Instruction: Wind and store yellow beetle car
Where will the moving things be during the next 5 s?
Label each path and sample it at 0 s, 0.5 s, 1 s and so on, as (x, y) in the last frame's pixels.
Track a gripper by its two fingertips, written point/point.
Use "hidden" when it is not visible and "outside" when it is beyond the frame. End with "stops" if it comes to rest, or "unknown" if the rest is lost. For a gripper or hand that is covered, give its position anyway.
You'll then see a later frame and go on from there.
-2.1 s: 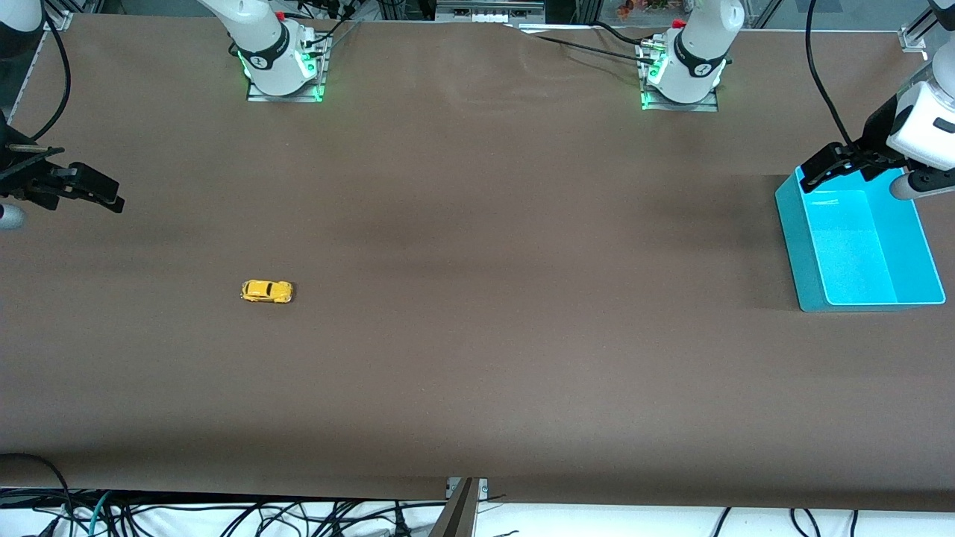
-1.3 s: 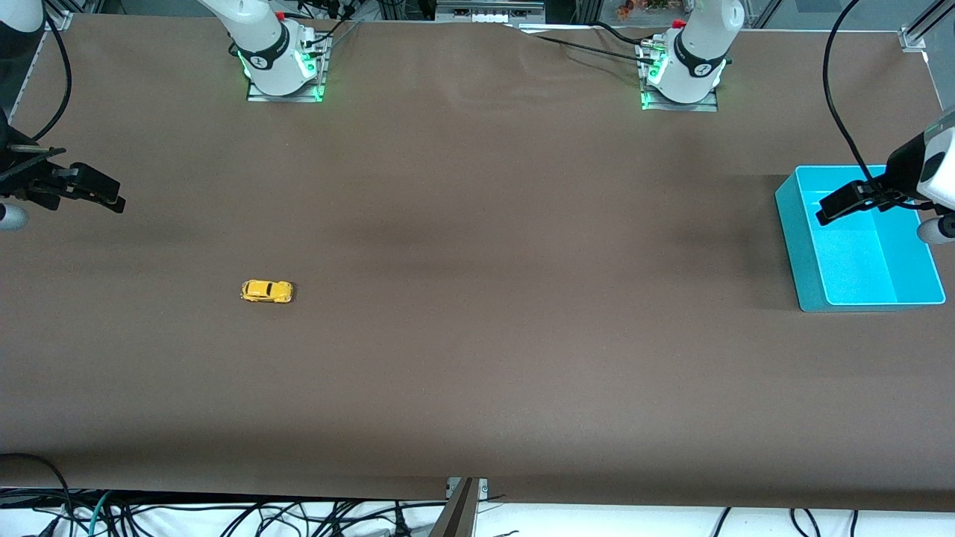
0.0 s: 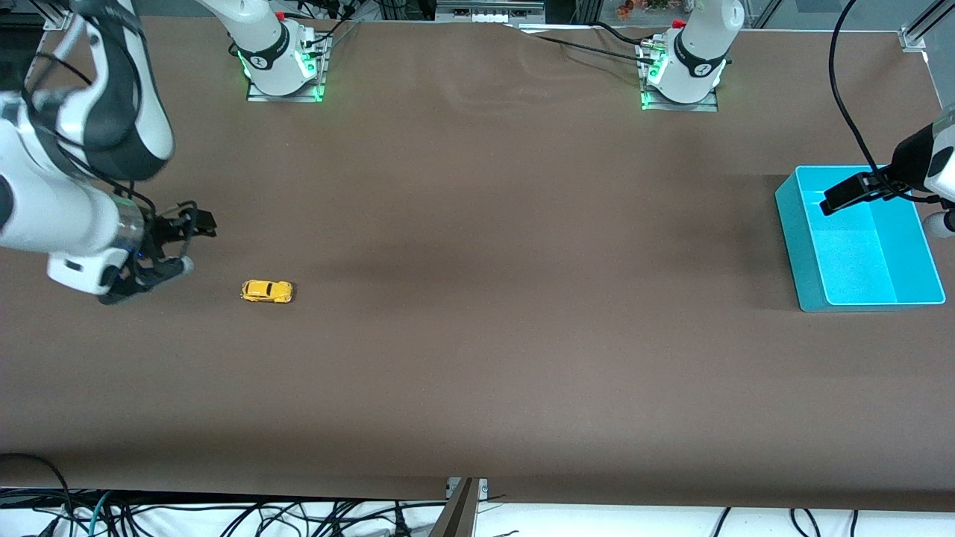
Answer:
yellow beetle toy car: (267, 291) (267, 291) (267, 291) (267, 291) (267, 291) (267, 291) (266, 292) (249, 292) (223, 291) (209, 291) (247, 285)
robot's right gripper: (163, 252)/(210, 232) (214, 309)/(241, 272) (239, 317)/(257, 280) (250, 314)/(262, 281) (252, 311)/(260, 284) (255, 305)/(262, 278) (257, 300)/(260, 284) (249, 299)/(253, 283) (203, 298)/(206, 282) (186, 298)/(188, 282) (182, 325)/(188, 286)

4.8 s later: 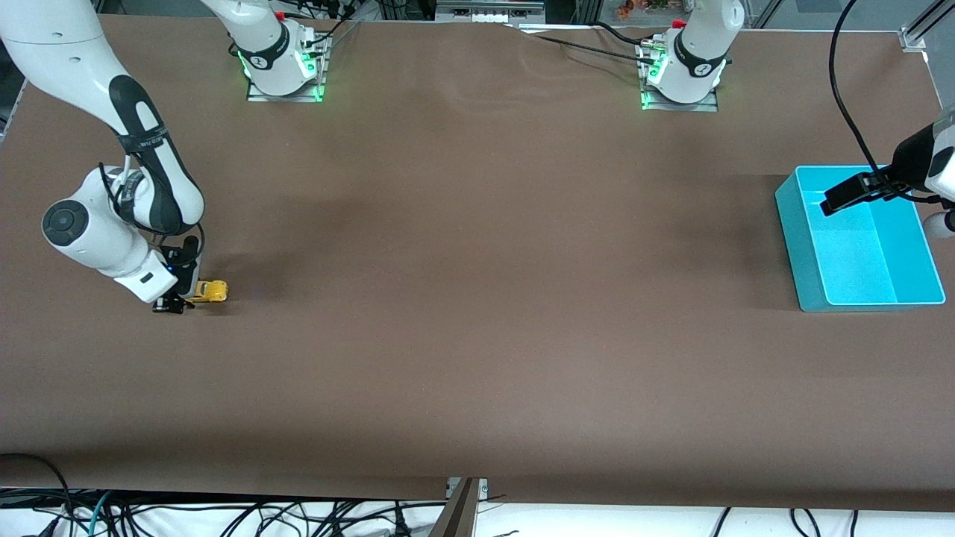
yellow beetle toy car: (201, 291) (302, 278) (489, 248) (649, 221) (730, 206) (754, 201) stops
robot's left gripper: (826, 209)/(881, 194) (826, 209)/(880, 195) (827, 213)/(881, 199) (830, 214)/(885, 200) (857, 211)/(908, 190) (867, 205)/(915, 180) (876, 198)/(917, 165) (818, 217)/(831, 175) (757, 220)/(756, 181) (752, 203)/(747, 167) (767, 210)/(755, 176)
robot's right gripper: (190, 307)/(195, 283) (166, 329)/(173, 288) (150, 333)/(170, 290) (127, 311)/(168, 274) (104, 273)/(158, 258) (97, 252)/(156, 236) (53, 251)/(117, 237) (33, 209)/(101, 198) (45, 187)/(110, 184) (50, 180)/(115, 177) (54, 182)/(117, 179)

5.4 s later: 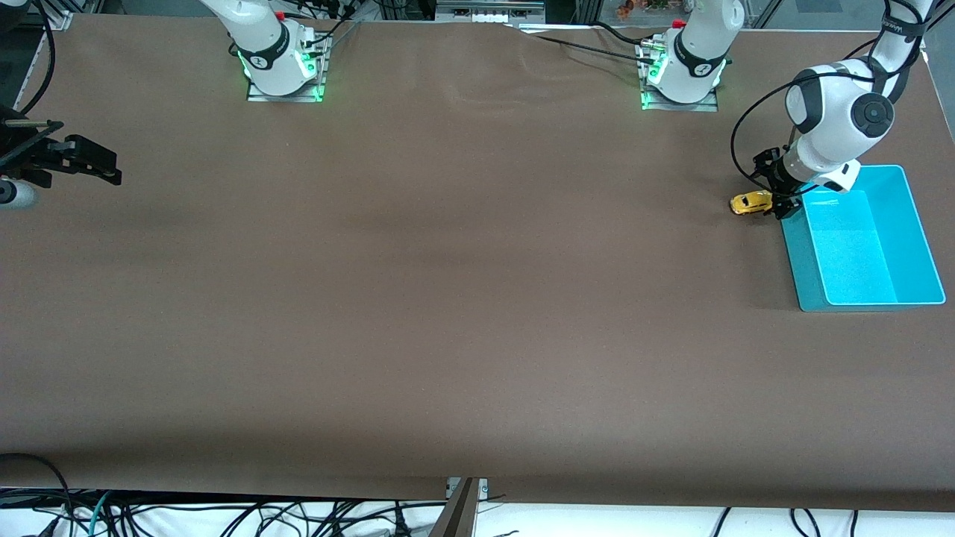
yellow beetle toy car: (754, 201) (754, 201) (754, 201) (771, 205) (789, 208) (806, 209) (824, 210) (829, 211) (818, 213) stops
robot's left gripper: (766, 213)/(752, 180) (758, 215)/(746, 186) (752, 209)/(746, 195) (763, 213)/(756, 199) (798, 217)/(790, 201) (821, 212)/(817, 195) (841, 214)/(838, 197) (825, 217)/(822, 202) (829, 226)/(823, 196) (869, 236)/(864, 193) (868, 236)/(873, 190)

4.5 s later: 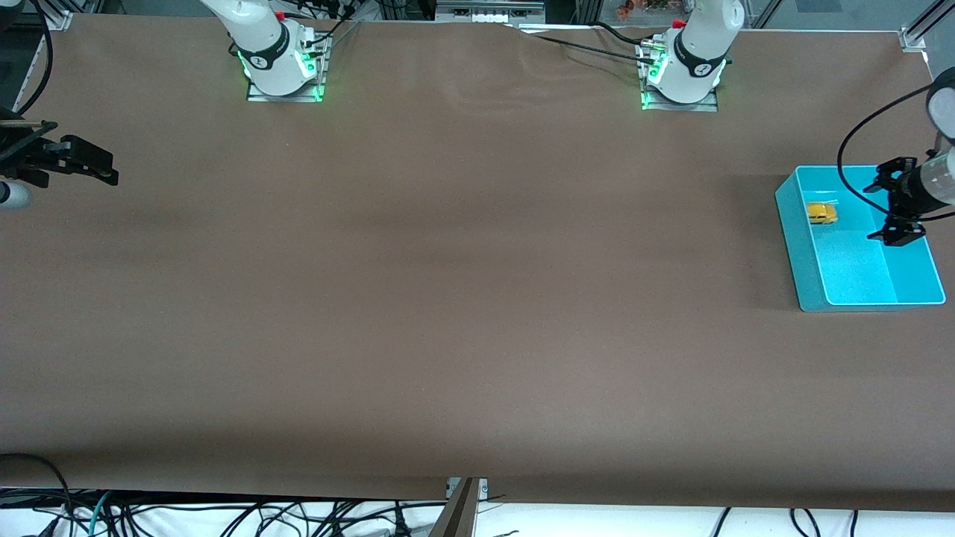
robot's left gripper: (871, 236)/(866, 194) (866, 235)/(871, 189) (823, 198)/(872, 172) (827, 169)/(888, 155) stops

